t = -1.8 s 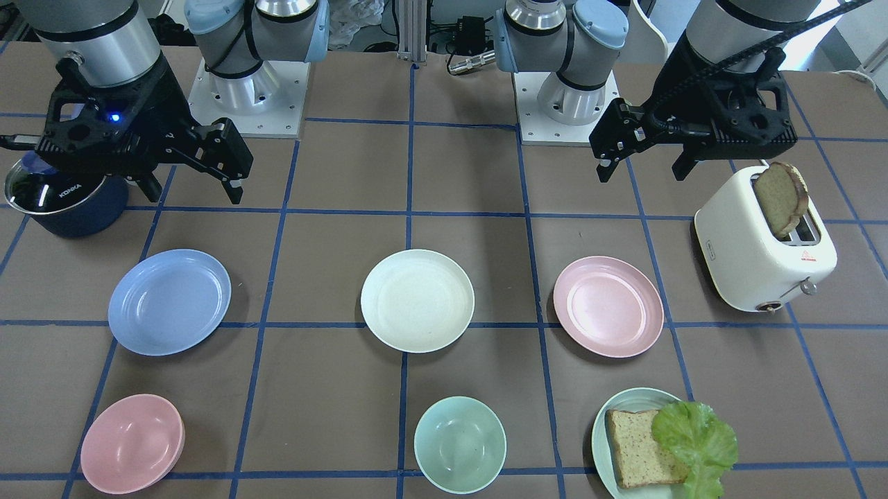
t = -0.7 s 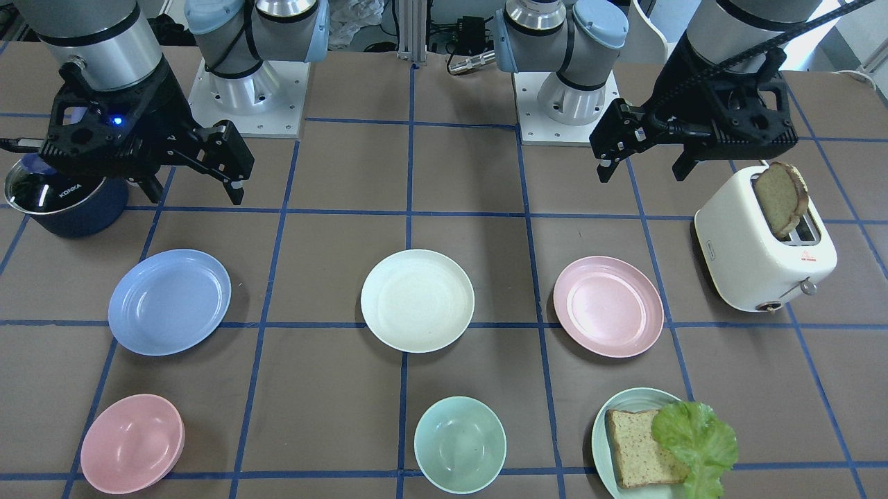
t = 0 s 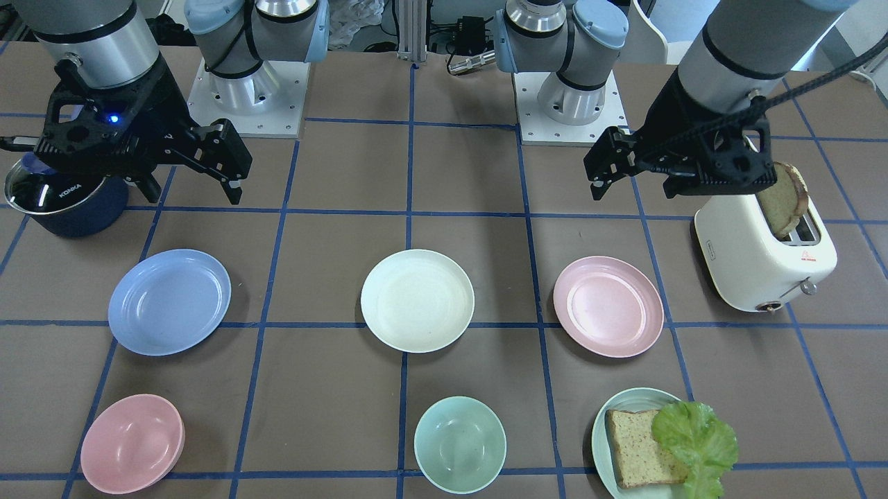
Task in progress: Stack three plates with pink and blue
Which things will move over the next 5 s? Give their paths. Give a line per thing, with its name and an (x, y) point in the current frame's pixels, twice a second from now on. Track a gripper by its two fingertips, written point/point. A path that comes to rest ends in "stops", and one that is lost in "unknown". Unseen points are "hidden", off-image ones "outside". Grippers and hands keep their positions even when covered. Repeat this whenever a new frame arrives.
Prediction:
pink plate: (608, 306) (608, 306) (608, 307) (609, 308) (610, 309) (579, 303) (525, 294) (471, 284) (441, 284) (429, 292) (419, 299)
robot's left gripper: (664, 191)/(597, 194) (622, 244)/(565, 246) (589, 281)/(539, 279) (576, 303)/(531, 297) (564, 305)/(546, 303) (551, 303)/(548, 303) (506, 302)/(504, 302) (425, 284)/(422, 284) (373, 282)/(370, 282) (376, 291)/(360, 293) (401, 286)/(349, 289)
robot's right gripper: (235, 198)/(161, 197) (233, 199)/(160, 198) (234, 199)/(160, 198) (234, 199)/(161, 198) (234, 199)/(161, 198) (234, 199)/(161, 198) (222, 204)/(149, 201) (115, 236)/(51, 230) (55, 277)/outside (97, 309)/(44, 309) (124, 310)/(72, 311)

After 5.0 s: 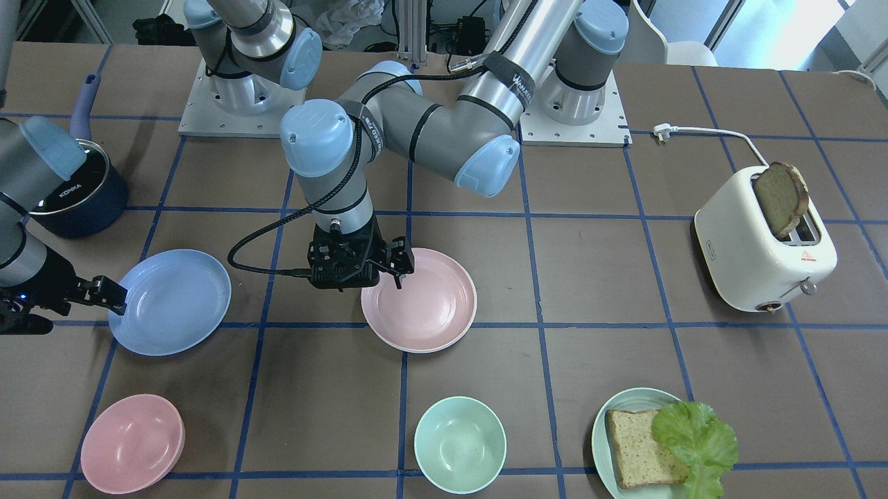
blue plate: (169, 302) (169, 303) (168, 303) (177, 303) (203, 302) (290, 302) (376, 302) (398, 306) (416, 304) stops
robot's left gripper: (398, 287)/(349, 290) (464, 252)/(406, 247) (534, 186)/(470, 176) (604, 160)/(537, 153) (611, 160)/(546, 158) (616, 155)/(551, 154) stops
robot's right gripper: (123, 311)/(71, 311) (138, 306)/(94, 307) (130, 306)/(111, 307) (120, 307)/(115, 307) (140, 298)/(137, 298) (218, 285)/(215, 285) (322, 287)/(318, 287) (351, 292)/(348, 292) (357, 292)/(347, 290) (331, 309)/(280, 304) (242, 295)/(172, 293)

